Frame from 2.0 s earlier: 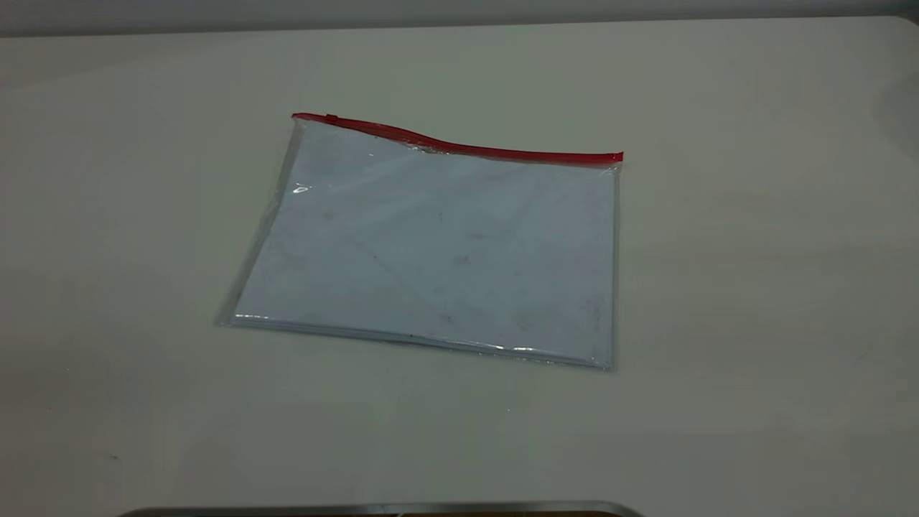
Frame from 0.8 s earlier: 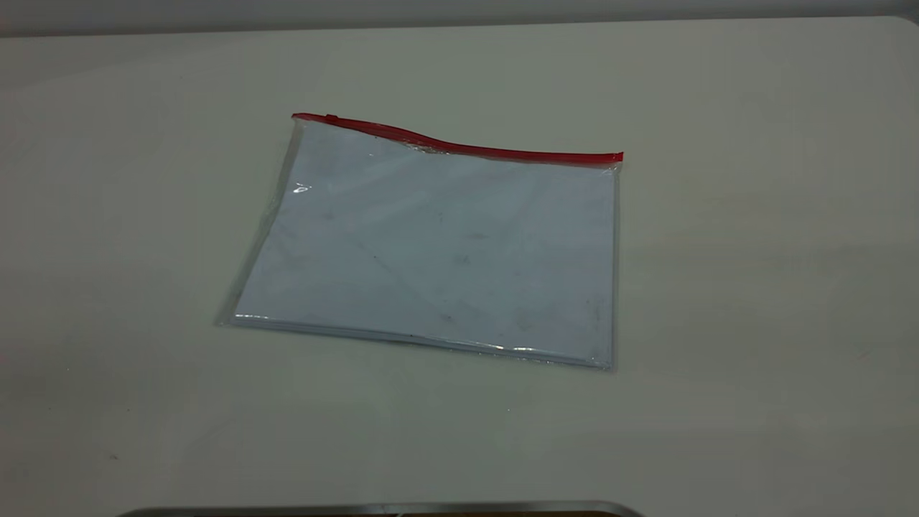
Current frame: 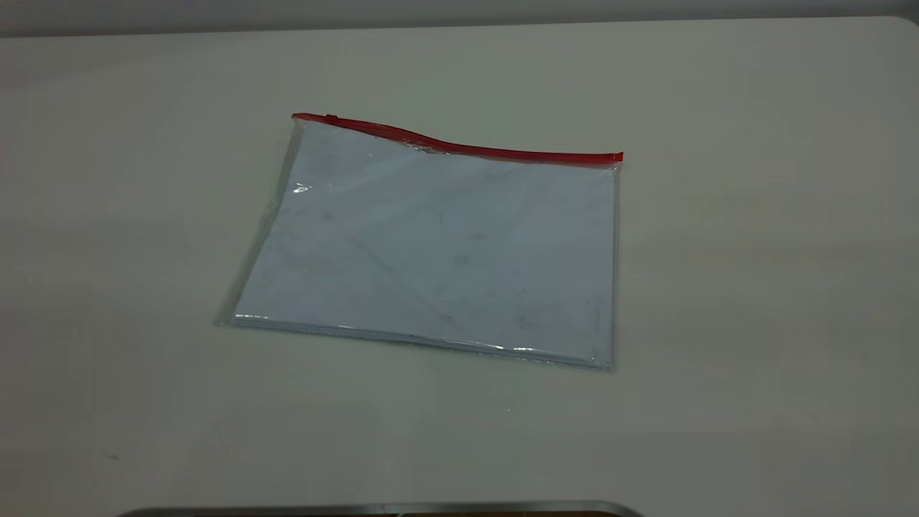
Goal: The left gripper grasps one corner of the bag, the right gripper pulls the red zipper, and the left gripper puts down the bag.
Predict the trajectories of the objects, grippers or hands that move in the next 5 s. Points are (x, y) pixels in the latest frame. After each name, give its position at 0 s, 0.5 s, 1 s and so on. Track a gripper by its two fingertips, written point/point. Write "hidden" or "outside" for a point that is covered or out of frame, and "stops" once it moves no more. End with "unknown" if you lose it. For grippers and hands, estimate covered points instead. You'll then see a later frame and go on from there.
clear plastic bag with red zipper: (439, 241) (439, 241) (439, 241) (439, 241) (440, 241) (440, 241) (441, 241) (447, 242) (455, 243) (464, 244) (493, 258)
robot's left gripper: outside outside outside (185, 69)/(229, 58) (253, 128)/(288, 122) (293, 151)/(327, 148) (330, 156)/(346, 153) (334, 118)/(334, 120) (384, 95)/(382, 99) (447, 73)/(445, 77) (478, 83)/(476, 87)
robot's right gripper: outside outside outside outside (853, 22)/outside (820, 39)/(882, 45) (820, 37)/(881, 44) (777, 28)/(831, 25) (603, 53)/(641, 37) (510, 45)/(543, 28) (493, 37)/(529, 26)

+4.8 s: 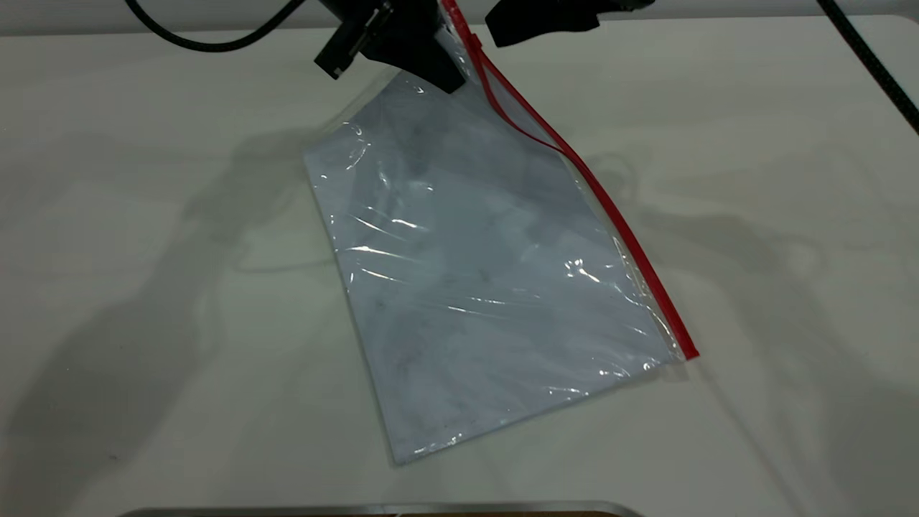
clear plastic bag with red zipper: (482, 254) (516, 265) (527, 263) (525, 262) (524, 261) (517, 256) (504, 249) (492, 244) (480, 243) (468, 242) (455, 251)
robot's left gripper: (466, 79)/(463, 83) (508, 81)/(506, 85) (513, 77)/(511, 80) (513, 76)/(511, 79) (512, 76)/(511, 79) (512, 80)/(511, 83) (497, 78)/(497, 81) (466, 66)/(465, 69) (435, 60)/(434, 63) (412, 83)/(411, 85) (394, 95)/(392, 100)
robot's right gripper: (496, 31)/(531, 17) (496, 35)/(524, 27) (506, 36)/(516, 32) (507, 37)/(517, 34) (515, 40)/(517, 39) (541, 74)/(543, 73) (547, 100)/(549, 99) (566, 142)/(568, 141) (632, 191)/(634, 190) (689, 242)/(692, 241) (699, 248)/(711, 243)

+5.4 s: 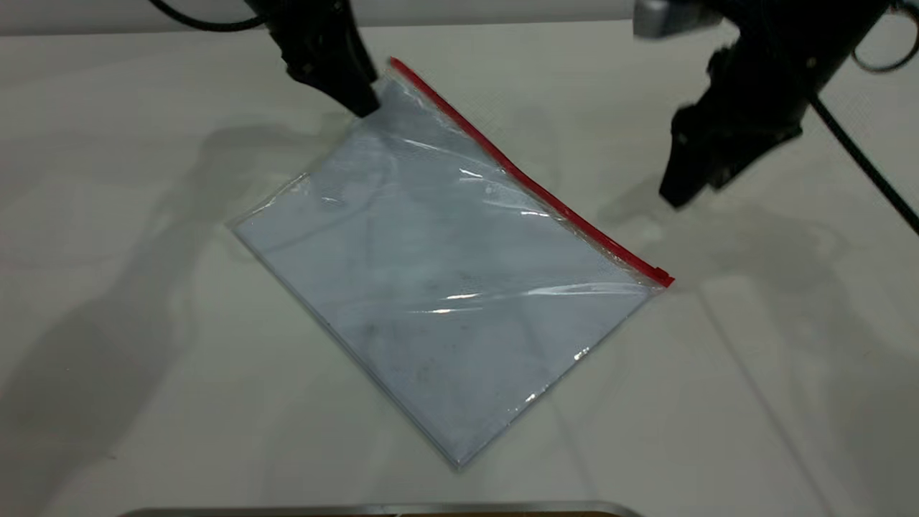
robot's left gripper: (376, 82)/(376, 110) outside outside outside outside outside outside outside outside outside outside
robot's right gripper: (671, 203)/(707, 186) outside outside outside outside outside outside outside outside outside outside

